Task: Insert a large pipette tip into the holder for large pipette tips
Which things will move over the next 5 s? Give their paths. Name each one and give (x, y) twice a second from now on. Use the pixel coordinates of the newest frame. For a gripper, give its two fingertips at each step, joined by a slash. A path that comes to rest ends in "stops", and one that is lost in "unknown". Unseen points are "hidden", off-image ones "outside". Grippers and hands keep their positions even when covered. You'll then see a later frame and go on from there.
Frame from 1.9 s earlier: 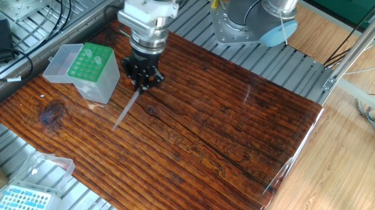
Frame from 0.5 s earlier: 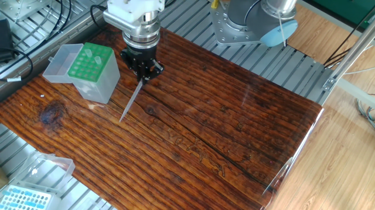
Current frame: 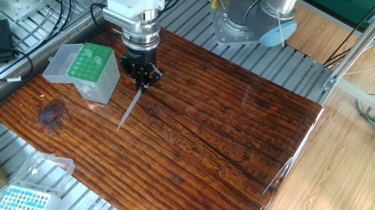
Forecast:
large translucent pipette tip: (129, 109) (131, 107) (138, 94) (138, 92) (139, 90) (139, 85) (137, 74) (133, 74) (129, 70) (125, 62) (122, 57)
gripper: (142, 90)/(142, 90) (144, 88)/(144, 88) (149, 78)/(149, 78) (152, 73)/(152, 73) (149, 73)/(149, 73) (150, 67)/(150, 66) (151, 51)/(150, 51) (144, 55)/(144, 55) (143, 49)/(142, 49) (137, 35)/(137, 34) (131, 38)/(131, 38)

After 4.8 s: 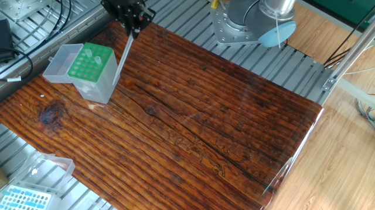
large translucent pipette tip: (123, 59) (120, 53) (115, 46) (105, 37) (105, 36) (111, 40) (106, 50) (98, 45) (89, 36) (80, 27) (74, 25)
gripper: (134, 36)/(134, 36) (131, 37)/(130, 37) (125, 24)/(125, 24) (113, 12)/(113, 12) (109, 9)/(109, 8) (117, 13)/(117, 13) (117, 23)/(117, 23) (114, 26)/(114, 26) (96, 5)/(96, 5) outside outside

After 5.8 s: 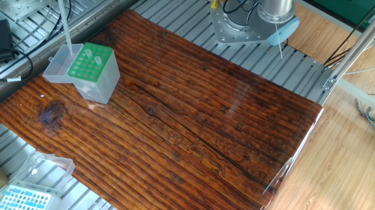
large translucent pipette tip: (66, 26) (67, 27) (67, 27) (69, 28) (73, 30) (77, 28) (80, 28) (81, 28) (82, 31) (85, 34) (83, 45)
gripper: outside (63, 1)/(63, 1) (63, 0)/(62, 0) (65, 2)/(65, 2) (71, 3)/(71, 3) outside outside outside (81, 2)/(81, 2) (85, 4)/(84, 4) (87, 23)/(86, 23)

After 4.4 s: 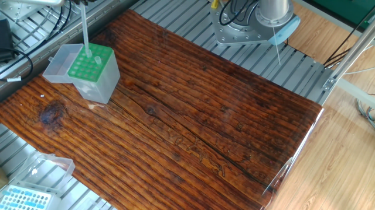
large translucent pipette tip: (86, 33) (83, 42) (79, 48) (67, 34) (64, 25) (60, 25) (59, 25) (60, 25) (62, 25) (64, 26) (68, 26)
gripper: (84, 2)/(84, 2) (86, 17)/(85, 17) (82, 24)/(82, 24) (69, 5)/(69, 4) outside outside outside outside outside outside outside

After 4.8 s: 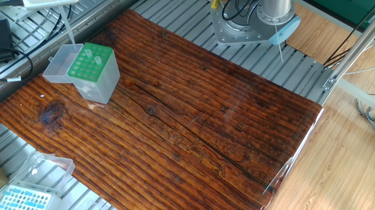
gripper: outside outside outside (61, 3)/(60, 3) (60, 4)/(60, 4) (60, 3)/(60, 3) (63, 5)/(62, 5) (63, 4)/(63, 4) (61, 1)/(61, 1) outside outside

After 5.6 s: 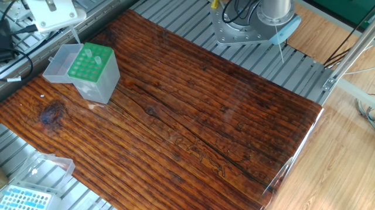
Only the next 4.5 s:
large translucent pipette tip: (74, 30) (75, 27) (76, 25) (78, 25) (79, 25) stops

